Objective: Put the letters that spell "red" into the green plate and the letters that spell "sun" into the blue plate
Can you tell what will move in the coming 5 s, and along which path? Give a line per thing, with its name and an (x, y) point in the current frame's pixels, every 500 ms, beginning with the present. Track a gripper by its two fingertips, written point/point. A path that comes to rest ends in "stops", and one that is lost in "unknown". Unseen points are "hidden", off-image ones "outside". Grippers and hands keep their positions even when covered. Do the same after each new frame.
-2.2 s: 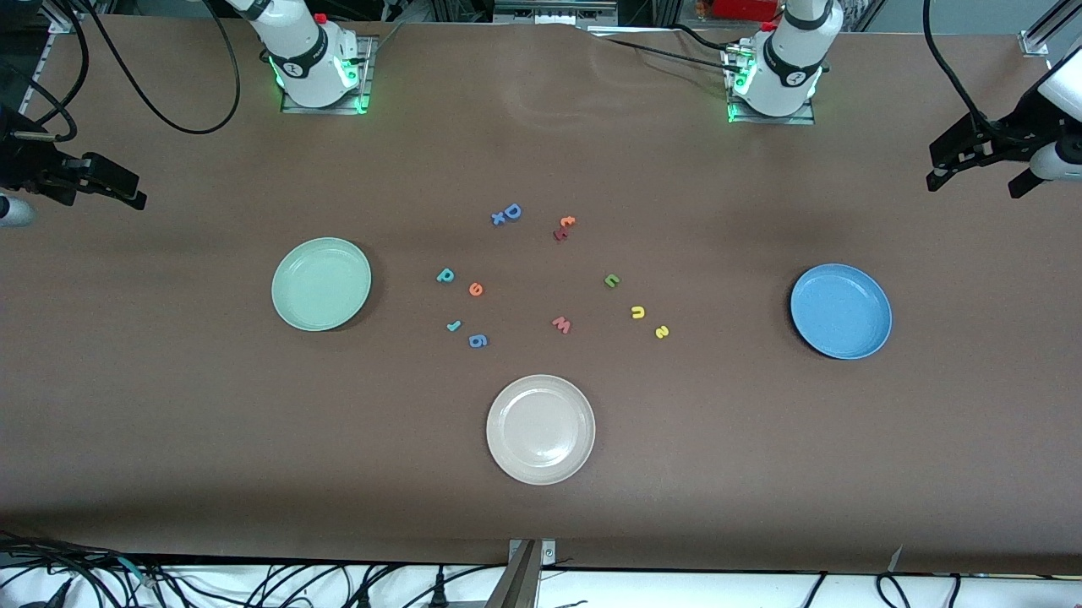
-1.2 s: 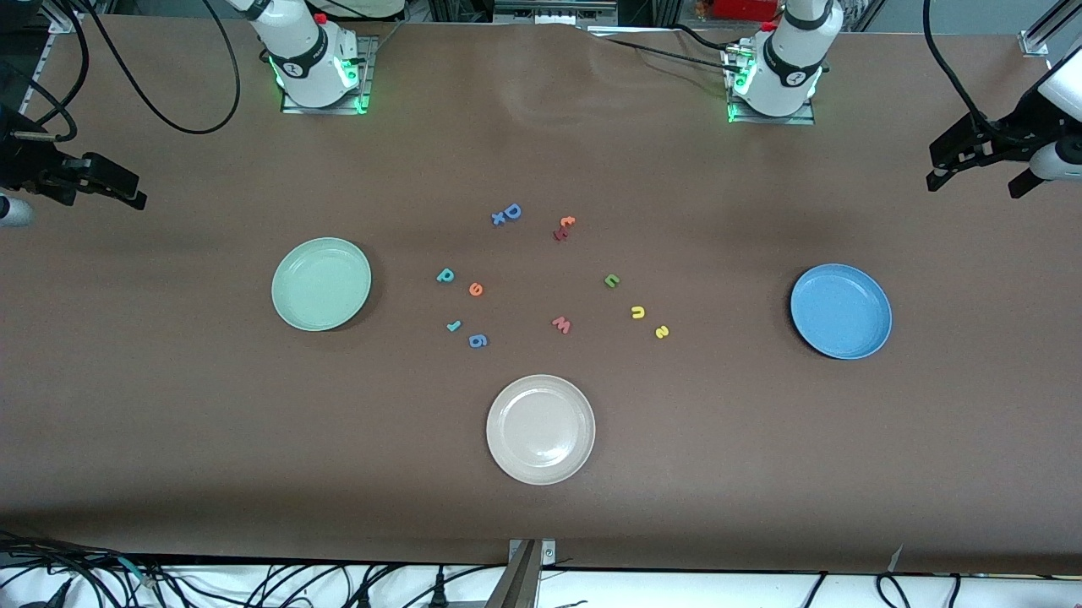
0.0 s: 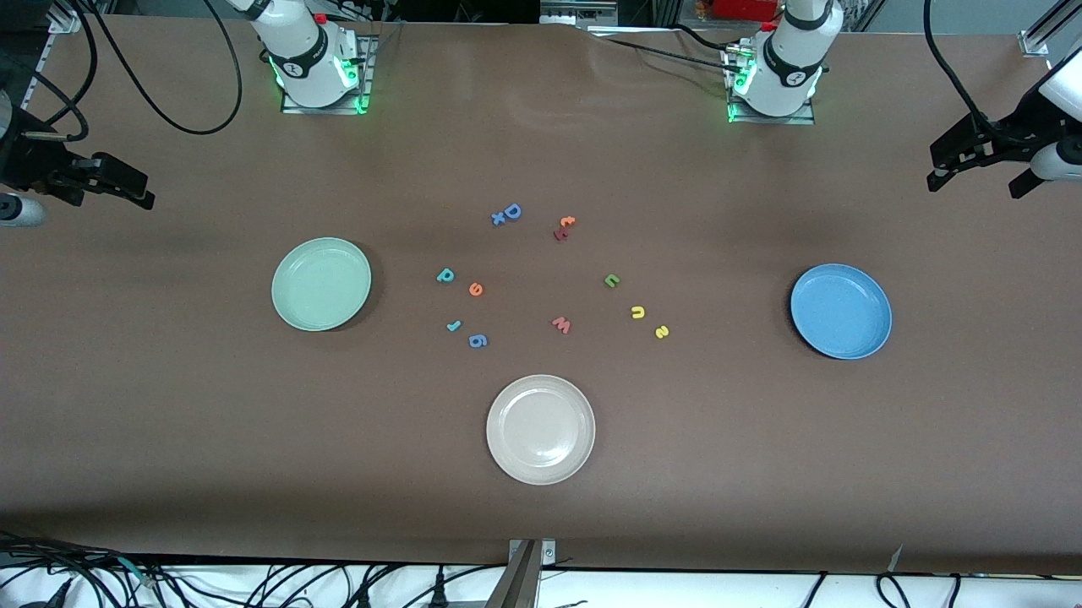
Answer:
robot's left gripper: (932, 185)/(1007, 191) (932, 185)/(1007, 191) (933, 187)/(1008, 193) (892, 199)/(959, 206) (811, 225)/(869, 238) (727, 265)/(778, 279) (680, 284)/(728, 284) (656, 302)/(701, 299) (666, 300)/(709, 321) (656, 300)/(689, 333) (661, 303)/(690, 334)
robot's right gripper: (85, 200)/(149, 203) (130, 202)/(192, 213) (222, 240)/(277, 258) (336, 257)/(385, 280) (418, 251)/(460, 278) (435, 261)/(477, 283) (453, 278)/(485, 295) (461, 285)/(485, 298) (470, 289)/(487, 297) (467, 287)/(478, 293) (401, 275)/(415, 280)

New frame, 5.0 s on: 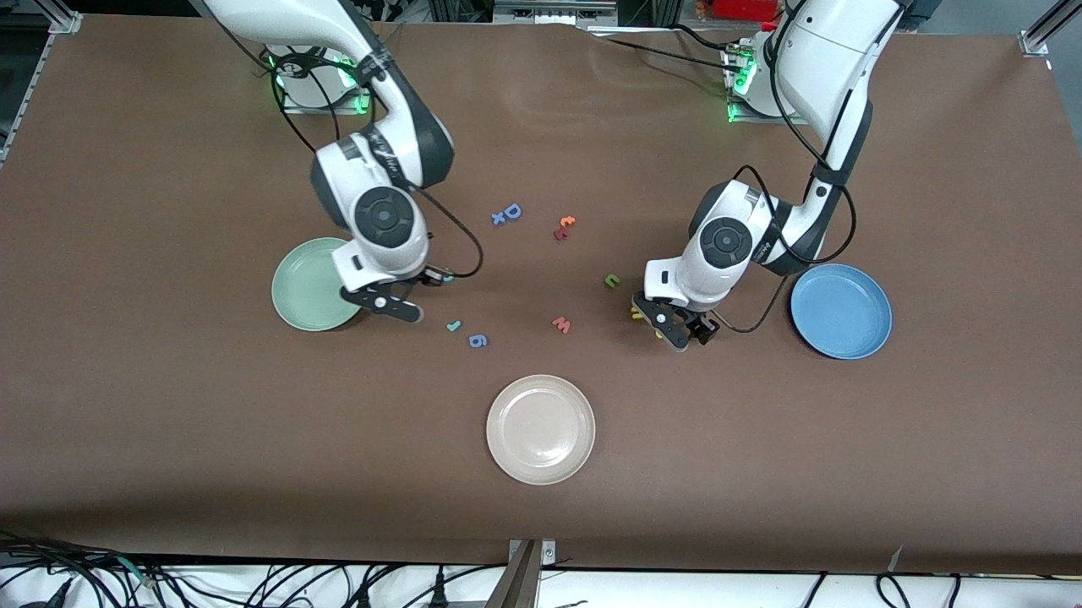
robot's left gripper: (661, 303)/(690, 334) (656, 310)/(681, 337) (657, 315)/(680, 339) (658, 322)/(681, 347) (652, 324)/(674, 349) (659, 332)/(675, 349) (670, 342)/(678, 351) (682, 344)/(690, 350) (736, 338)/(746, 343) (798, 333)/(807, 338) (834, 319)/(843, 325)
robot's right gripper: (401, 275)/(415, 280) (331, 277)/(345, 280) (333, 272)/(351, 276) (320, 264)/(364, 275) (363, 256)/(403, 272) (407, 258)/(442, 279) (423, 267)/(447, 281) (430, 268)/(451, 282) (434, 272)/(451, 282) (438, 274)/(448, 280) (372, 271)/(384, 276)

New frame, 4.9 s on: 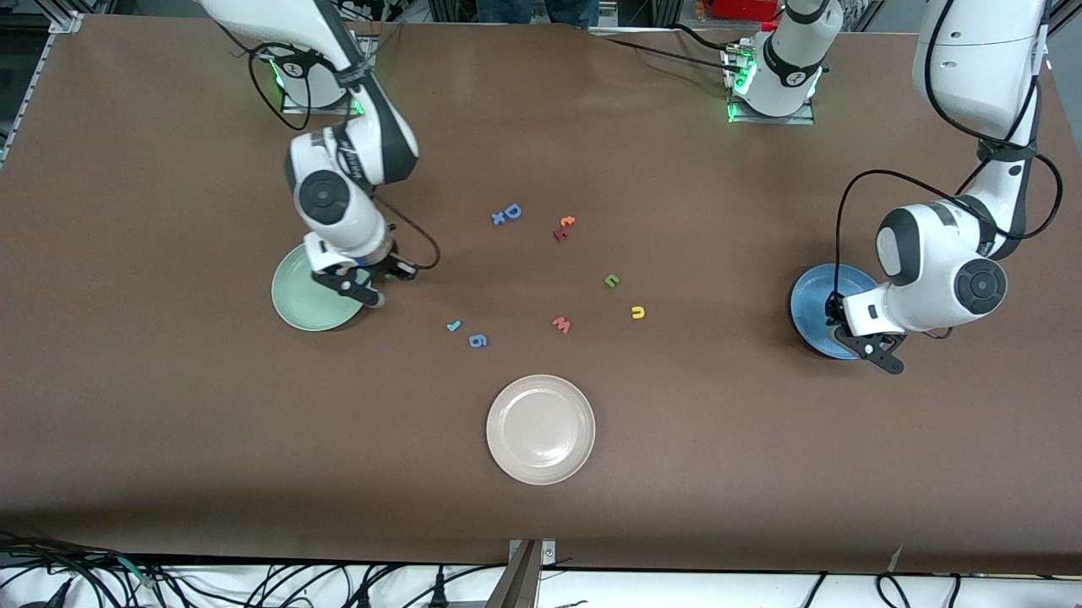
robot's left gripper: (830, 321)/(840, 326) (836, 313)/(848, 320) (800, 312)/(836, 339) (711, 299)/(749, 326) (662, 298)/(705, 308) (639, 314)/(682, 311) (627, 316)/(668, 312) (625, 312)/(661, 308) (629, 313)/(652, 311) (631, 313)/(645, 312) (669, 327)/(681, 328)
robot's right gripper: (387, 271)/(398, 276) (312, 272)/(324, 276) (307, 280)/(321, 284) (292, 279)/(334, 290) (338, 274)/(383, 286) (342, 288)/(388, 302) (380, 298)/(417, 325) (423, 311)/(442, 327) (440, 312)/(456, 328) (444, 315)/(458, 328) (450, 315)/(464, 328)

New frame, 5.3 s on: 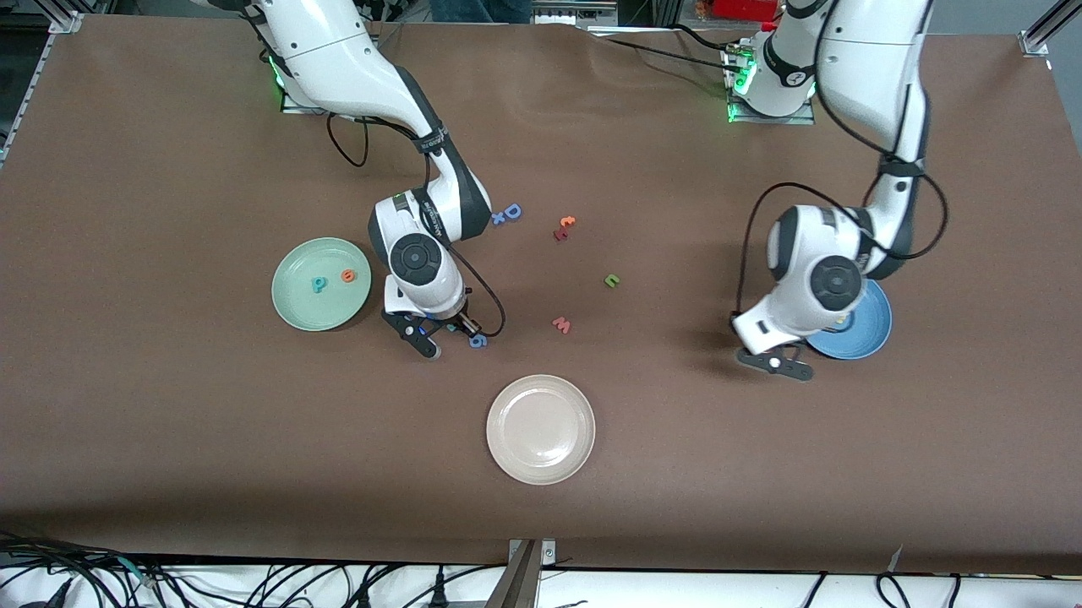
robot's left gripper: (744, 336)/(757, 340) (824, 335)/(836, 342) (831, 325)/(842, 333) (797, 325)/(808, 332) (794, 323)/(813, 336) (770, 311)/(808, 338) (674, 296)/(713, 316) (641, 293)/(677, 320) (619, 287)/(653, 315) (605, 280)/(636, 309) (605, 273)/(635, 302)
robot's right gripper: (453, 318)/(462, 326) (454, 322)/(457, 325) (401, 317)/(404, 320) (356, 303)/(359, 306) (335, 273)/(338, 276) (325, 255)/(330, 259) (307, 247)/(337, 269) (285, 249)/(323, 273) (222, 234)/(270, 252) (158, 236)/(217, 245) (163, 239)/(227, 247)

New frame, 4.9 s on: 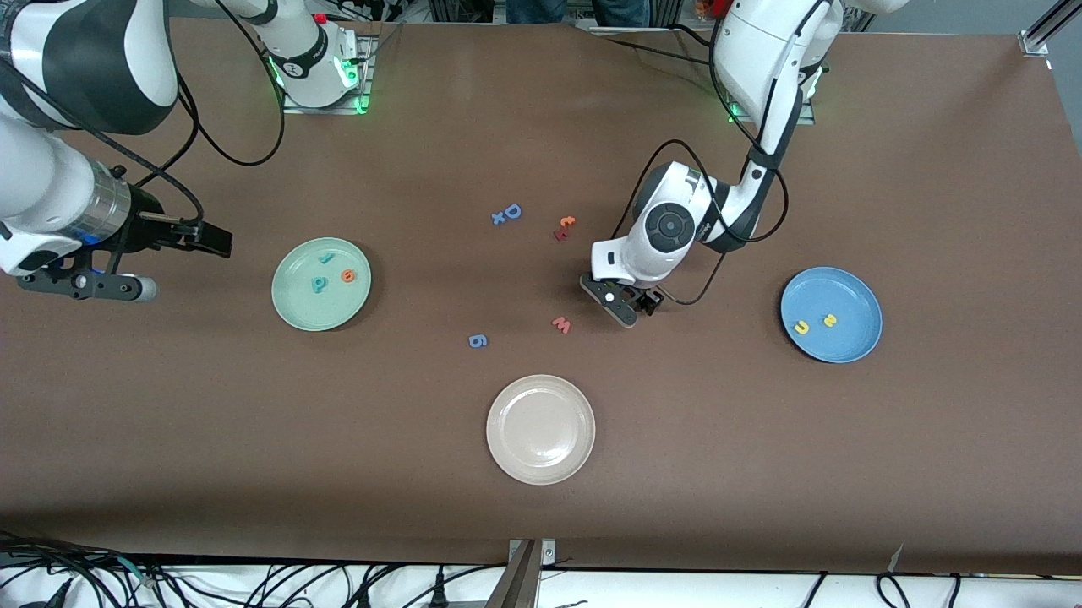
robot's left gripper: (605, 275)/(636, 304) (598, 263)/(628, 292) (601, 262)/(631, 291) (602, 264)/(632, 293) (605, 269)/(633, 296) (603, 273)/(626, 294) (603, 275)/(625, 295) (605, 277)/(617, 290) (613, 285)/(624, 296) (715, 328)/(724, 338) (790, 324)/(799, 334)
robot's right gripper: (162, 242)/(225, 250) (172, 248)/(235, 252) (130, 244)/(190, 246) (122, 219)/(183, 217) (88, 207)/(154, 205) stops

